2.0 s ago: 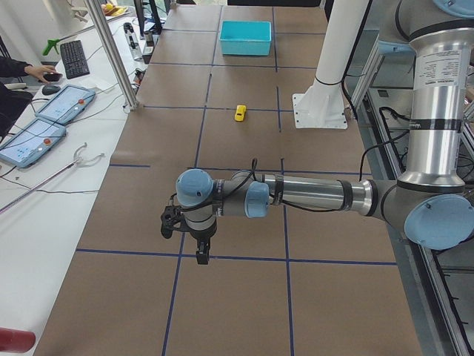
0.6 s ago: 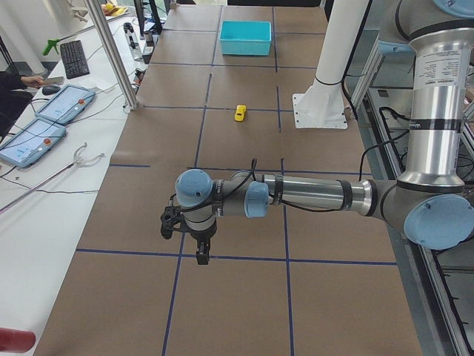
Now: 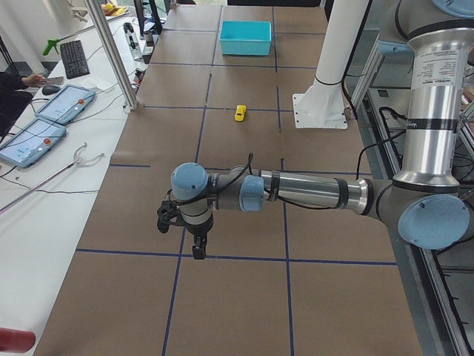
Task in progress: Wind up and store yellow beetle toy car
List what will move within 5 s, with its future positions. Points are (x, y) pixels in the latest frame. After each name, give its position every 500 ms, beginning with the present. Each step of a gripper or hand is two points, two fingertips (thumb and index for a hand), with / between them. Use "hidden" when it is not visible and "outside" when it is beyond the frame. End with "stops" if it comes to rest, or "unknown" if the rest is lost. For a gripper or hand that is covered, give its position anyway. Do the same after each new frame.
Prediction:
person's hand: (41, 76)/(47, 82) (45, 77)/(51, 78) (49, 77)/(56, 75) (50, 77)/(57, 74) (50, 77)/(56, 75) (49, 77)/(56, 75) (49, 76)/(58, 74) (50, 76)/(61, 74) stops
robot's left gripper: (203, 254)/(206, 228) (206, 212)/(213, 190) (200, 168)/(216, 153) (203, 127)/(225, 125) (229, 106)/(248, 108) (232, 100)/(250, 103) (233, 100)/(249, 103) (236, 102)/(252, 105) (233, 104)/(249, 107) (234, 107)/(249, 109) (234, 110)/(249, 112)

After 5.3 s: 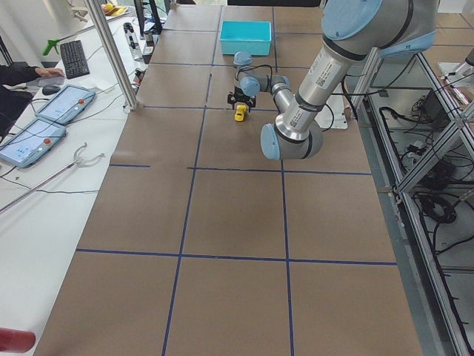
robot's left gripper: (234, 109)/(249, 112) (236, 110)/(248, 112) (237, 109)/(245, 110) (234, 107)/(242, 108) (232, 108)/(240, 109) (231, 108)/(239, 109) (232, 107)/(240, 109) (234, 107)/(242, 108) (234, 108)/(241, 109) stops

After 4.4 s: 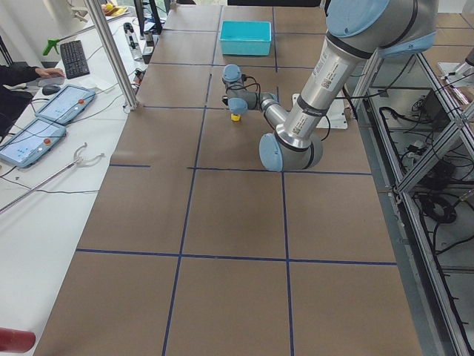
yellow beetle toy car: (236, 113) (235, 116) (233, 119) (233, 121) (233, 123) (234, 115) (237, 98) (239, 84) (240, 83) stops
robot's left gripper: (234, 108)/(241, 109) (233, 111)/(241, 111) (231, 115)/(239, 116) (228, 124)/(236, 125) (224, 131)/(234, 132) (217, 133)/(235, 134) (215, 133)/(233, 134) (209, 133)/(227, 133) (198, 133)/(217, 131) (194, 134)/(213, 130) (190, 138)/(210, 132)

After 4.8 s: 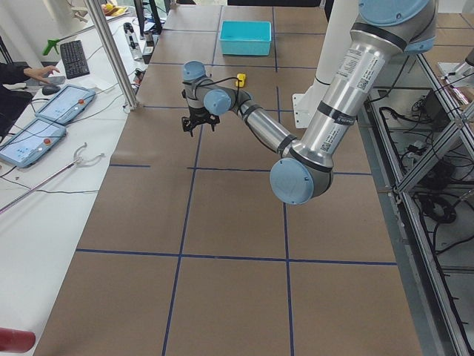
robot's left gripper: (193, 136)/(212, 131) (181, 143)/(198, 134) (172, 172)/(184, 157) (185, 218)/(193, 196) (205, 251)/(212, 226) (222, 271)/(226, 243) (228, 274)/(228, 246) (223, 266)/(223, 238) stops
robot's right gripper: outside outside outside (237, 7)/outside (232, 20)/(225, 12) (234, 43)/(224, 37) (241, 67)/(229, 63) (249, 78)/(235, 74) (248, 81)/(234, 77) stops

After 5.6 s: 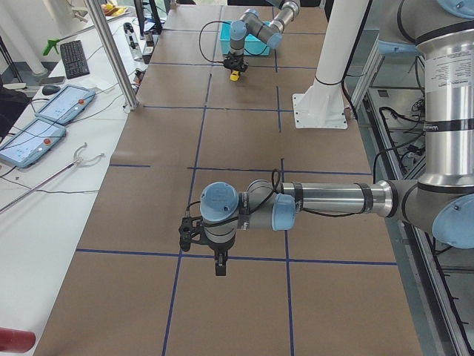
yellow beetle toy car: (235, 74) (234, 56) (233, 38) (238, 34) (243, 31) (247, 29) (249, 29) hidden hidden hidden hidden
robot's right gripper: (240, 75)/(233, 73) (241, 59)/(234, 58) (238, 38)/(231, 37) (244, 29)/(237, 28) (248, 30)/(242, 29) (252, 30)/(245, 29) (253, 30)/(246, 29) (253, 32)/(245, 31) (256, 31)/(243, 30) (256, 28)/(243, 26) (249, 11)/(239, 7)

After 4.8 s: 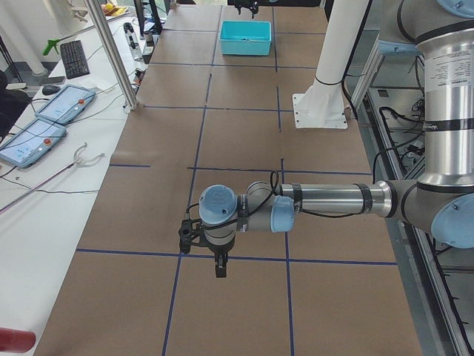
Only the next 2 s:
robot's right gripper: (253, 19)/(241, 15) (242, 2)/outside outside stops

